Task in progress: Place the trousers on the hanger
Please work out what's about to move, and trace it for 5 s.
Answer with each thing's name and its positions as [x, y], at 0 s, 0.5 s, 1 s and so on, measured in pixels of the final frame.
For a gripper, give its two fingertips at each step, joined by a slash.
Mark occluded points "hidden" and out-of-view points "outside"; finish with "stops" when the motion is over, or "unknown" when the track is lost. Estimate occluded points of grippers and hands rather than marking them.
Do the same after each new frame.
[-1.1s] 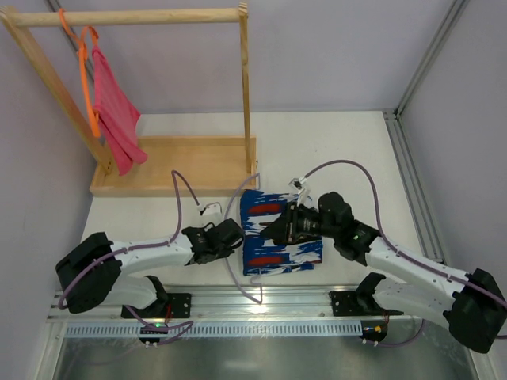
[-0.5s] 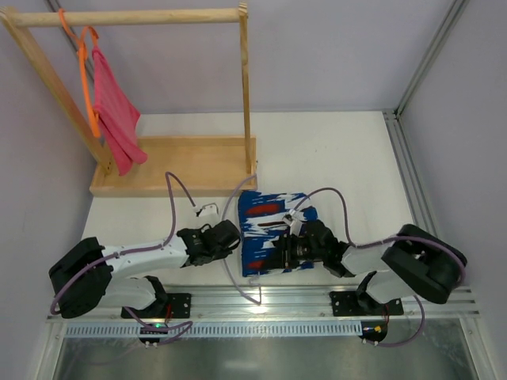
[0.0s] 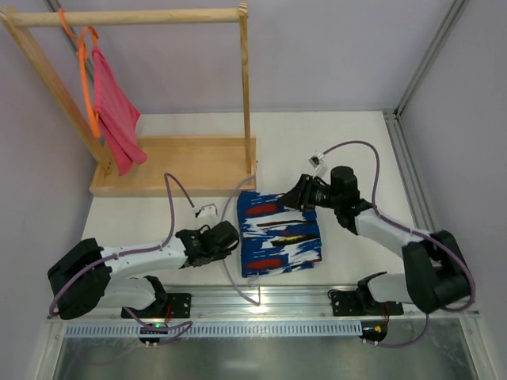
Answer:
blue patterned trousers: [279, 233] [280, 234] [280, 234] [280, 234] [279, 234] [274, 230] [269, 226] [262, 220] [253, 211] [246, 204] [250, 200]
lilac hanger: [238, 239] [238, 239] [238, 239] [238, 239] [237, 239] [233, 235] [230, 231] [225, 224] [218, 211] [214, 203] [224, 197]
robot's left gripper: [222, 248]/[223, 248] [224, 249]/[225, 248] [224, 249]/[225, 248] [224, 248]/[224, 248] [222, 248]/[223, 248] [217, 243]/[217, 243] [216, 237]/[217, 237] [214, 227]/[214, 227] [209, 213]/[217, 210] [209, 214]/[218, 211] [222, 206]/[223, 205]
robot's right gripper: [277, 202]/[282, 203] [294, 209]/[298, 213] [284, 196]/[288, 199] [292, 190]/[298, 194] [248, 219]/[251, 219] [252, 241]/[260, 238] [236, 280]/[249, 262] [224, 265]/[225, 264] [219, 252]/[220, 252] [216, 248]/[217, 248] [219, 239]/[220, 239]

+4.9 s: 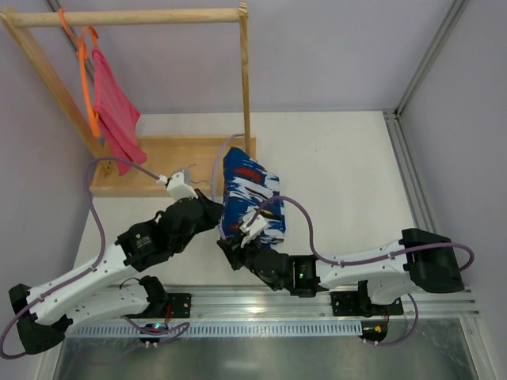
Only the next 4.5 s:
blue patterned trousers: [252, 199] [236, 206] [220, 201] [206, 183] [205, 144] [196, 129] [197, 101] [181, 99] stops
lilac hanger: [225, 196] [218, 198] [205, 192] [187, 169] [178, 124] [178, 108] [171, 80] [165, 74] stops
robot's left gripper: [222, 207]/[222, 206] [216, 191]/[218, 191] [205, 182]/[207, 182] [189, 155]/[191, 155] [174, 102]/[176, 102] [174, 82]/[176, 82] [166, 56]/[168, 56] [163, 57]/[168, 57] [125, 82]/[163, 75] [187, 208]/[208, 207]
robot's right gripper: [219, 240]/[219, 239] [234, 227]/[241, 223] [227, 235]/[236, 231] [233, 226]/[243, 222] [273, 229]/[289, 225] [305, 230]/[318, 229] [311, 235]/[324, 237] [320, 234]/[337, 237] [329, 228]/[346, 232] [349, 217]/[368, 222]

